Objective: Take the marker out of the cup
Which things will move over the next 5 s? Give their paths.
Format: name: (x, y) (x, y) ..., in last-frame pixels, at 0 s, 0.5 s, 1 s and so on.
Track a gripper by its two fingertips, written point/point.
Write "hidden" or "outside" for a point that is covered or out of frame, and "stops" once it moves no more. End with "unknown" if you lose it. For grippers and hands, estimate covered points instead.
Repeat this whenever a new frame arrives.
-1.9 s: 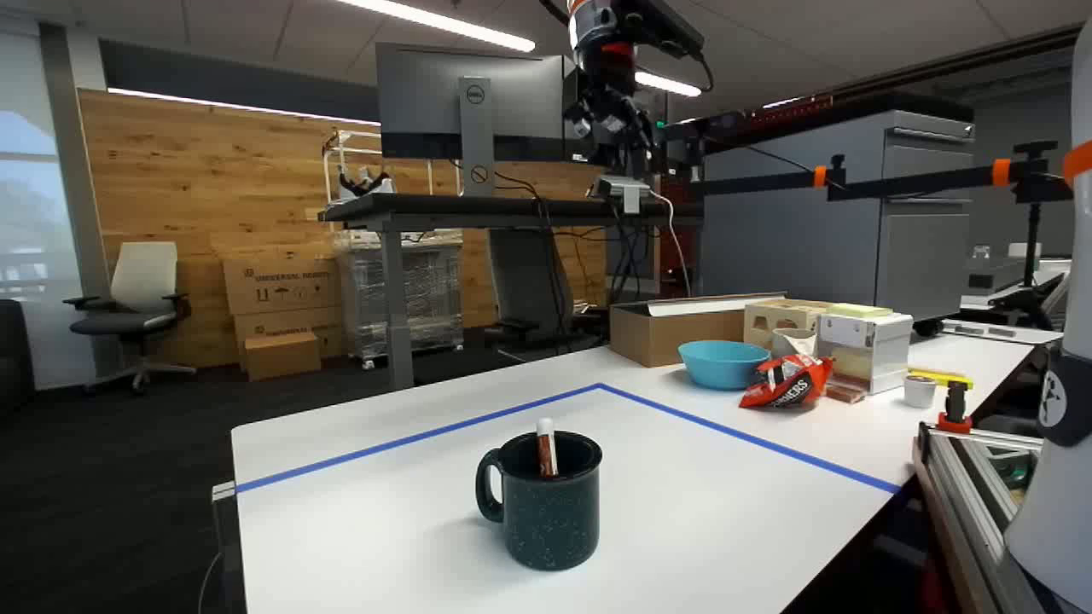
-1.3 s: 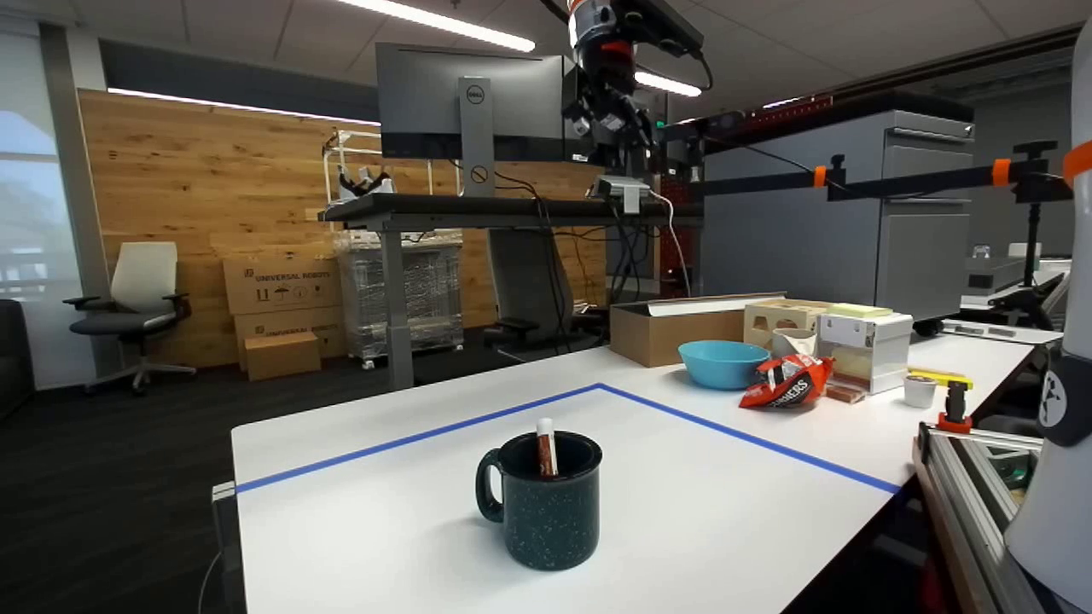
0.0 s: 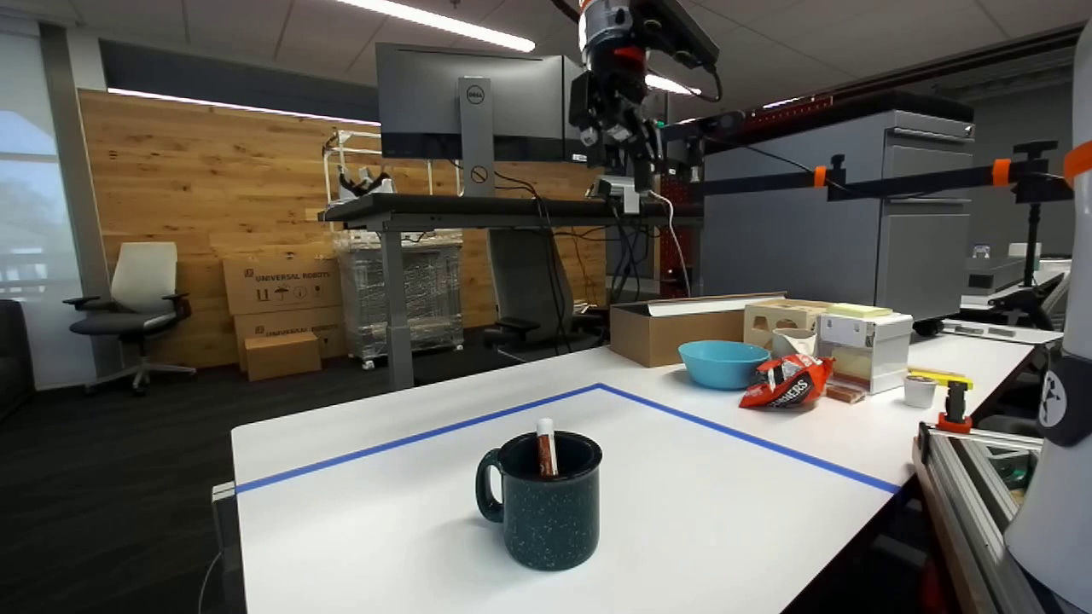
gripper: (643, 190)/(600, 169) (657, 195)/(621, 169) (644, 228)/(607, 213) (644, 249)/(606, 236) (639, 247)/(607, 236) (635, 263)/(594, 250) (614, 262)/(562, 245) (616, 300)/(561, 291) (623, 335)/(568, 332) (614, 336)/(558, 334) (619, 380)/(558, 380)

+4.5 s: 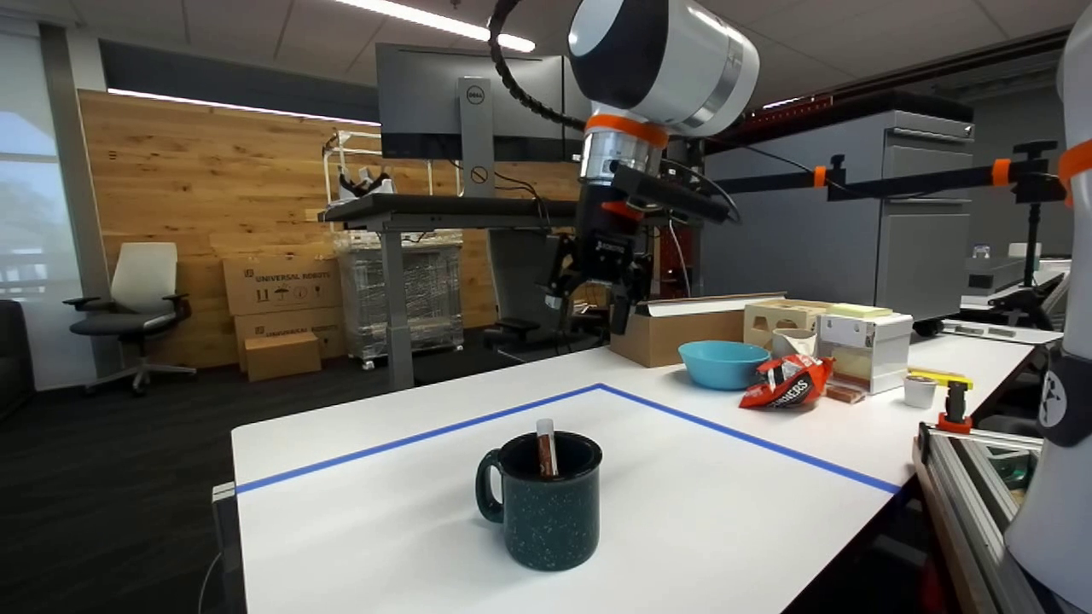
gripper: (614, 334)/(558, 332) (620, 377)/(559, 377) (605, 416)/(536, 411) (587, 430)/(525, 425) (576, 440)/(528, 437) (585, 430)/(540, 430) (601, 432)/(548, 434) (601, 433)/(548, 435) (601, 433)/(548, 435) (584, 440)/(529, 435) (534, 421)/(489, 404)

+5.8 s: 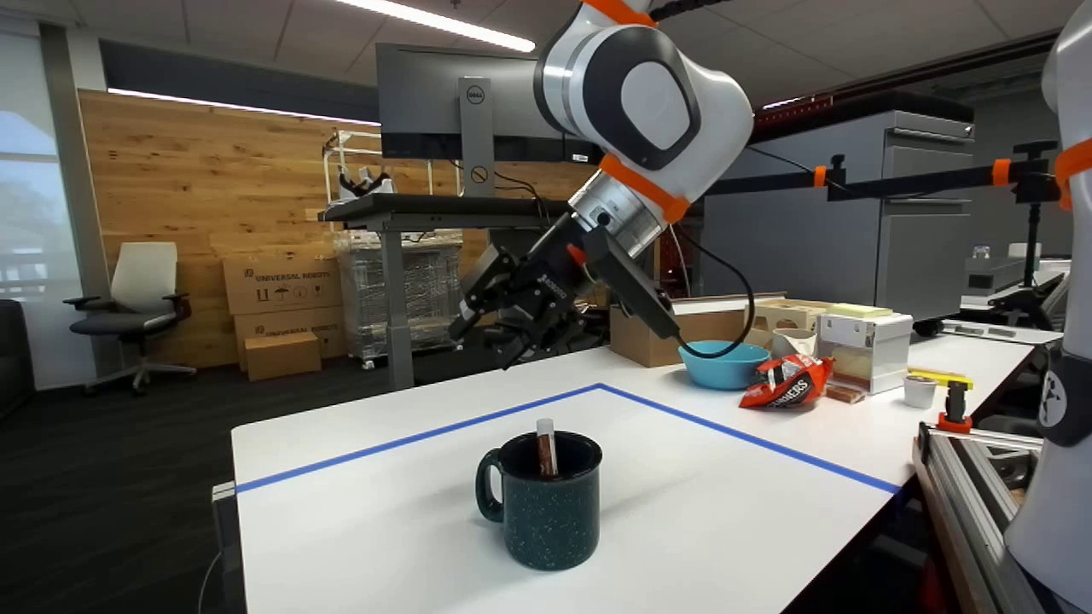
gripper: (498, 364)/(453, 338) (518, 363)/(464, 333) (518, 363)/(464, 334) (523, 365)/(468, 335) (545, 350)/(491, 325) (570, 341)/(516, 319) (583, 367)/(527, 350) (568, 377)/(534, 368) (580, 406)/(537, 396) (557, 451)/(516, 441) (542, 457)/(500, 449)

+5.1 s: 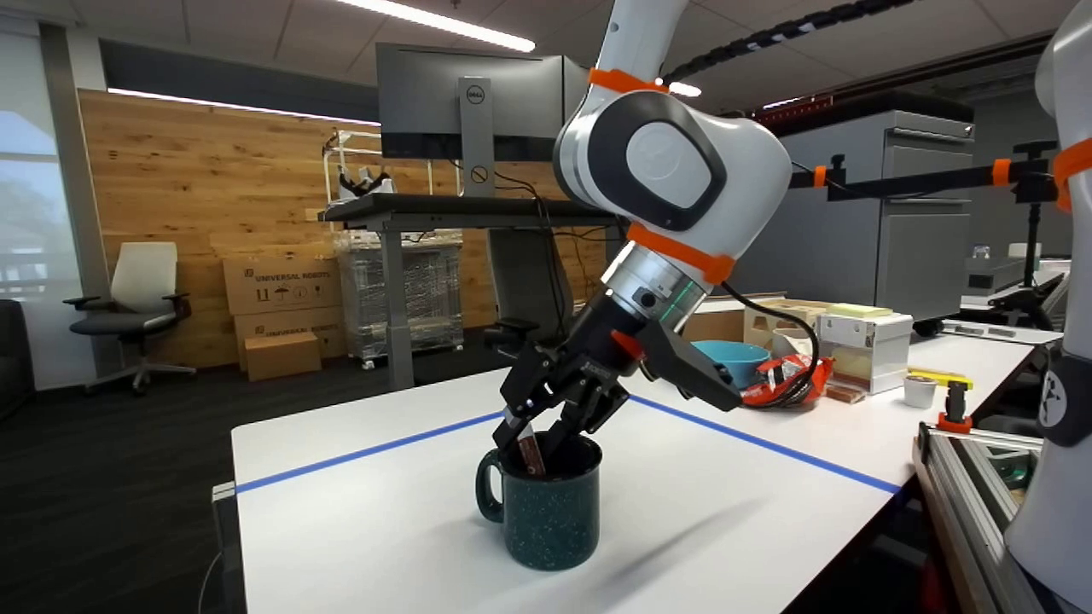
orange Expo marker: (541, 479) (538, 478) (526, 480) (511, 484) (499, 480) (472, 445) (433, 378) (419, 346) (451, 382) (484, 418) (501, 441)
dark green speckled mug: (546, 500) (544, 498) (528, 505) (507, 515) (507, 518) (499, 520) (481, 524) (469, 527) stops
gripper: (540, 454)/(499, 446) (528, 441)/(499, 436) (520, 443)/(501, 440) (513, 446)/(499, 444) (504, 446)/(491, 444) (475, 411)/(461, 408) (426, 338)/(413, 331) (431, 301)/(419, 294) (465, 351)/(454, 347) (495, 391)/(484, 389) (515, 411)/(485, 411)

